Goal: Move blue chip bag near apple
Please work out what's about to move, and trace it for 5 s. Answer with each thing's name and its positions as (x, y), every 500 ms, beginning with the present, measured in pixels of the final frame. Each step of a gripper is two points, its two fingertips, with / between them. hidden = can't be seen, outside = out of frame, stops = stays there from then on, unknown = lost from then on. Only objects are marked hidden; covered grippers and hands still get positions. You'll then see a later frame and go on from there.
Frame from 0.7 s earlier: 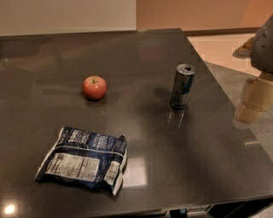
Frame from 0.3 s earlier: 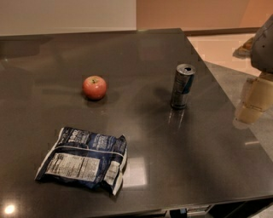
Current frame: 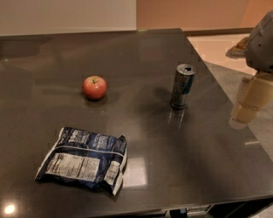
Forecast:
blue chip bag: (84, 158) (84, 158) (84, 158) (84, 158) (84, 158) (84, 158) (84, 158) (84, 158) (84, 158) (88, 155) (96, 139)
robot gripper: (236, 126)/(227, 55) (205, 132)/(191, 61) (174, 144)/(156, 72) (147, 158)/(126, 84) (134, 171)/(110, 99) (126, 181)/(102, 111) (125, 183)/(101, 115) (122, 180)/(98, 123) (117, 172)/(101, 135) (115, 156)/(107, 142) (118, 135)/(113, 127)

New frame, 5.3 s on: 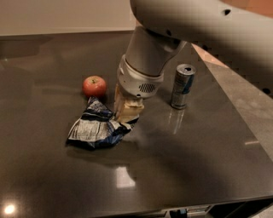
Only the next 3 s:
blue chip bag: (101, 126) (104, 118) (107, 110) (112, 104) (118, 103) (118, 109) (118, 115)
robot gripper: (120, 123)/(116, 115) (123, 115)/(119, 108) (126, 107)/(122, 100) (130, 102)/(126, 95) (136, 102)/(132, 95) (136, 109)/(132, 96) (136, 117)/(131, 98)

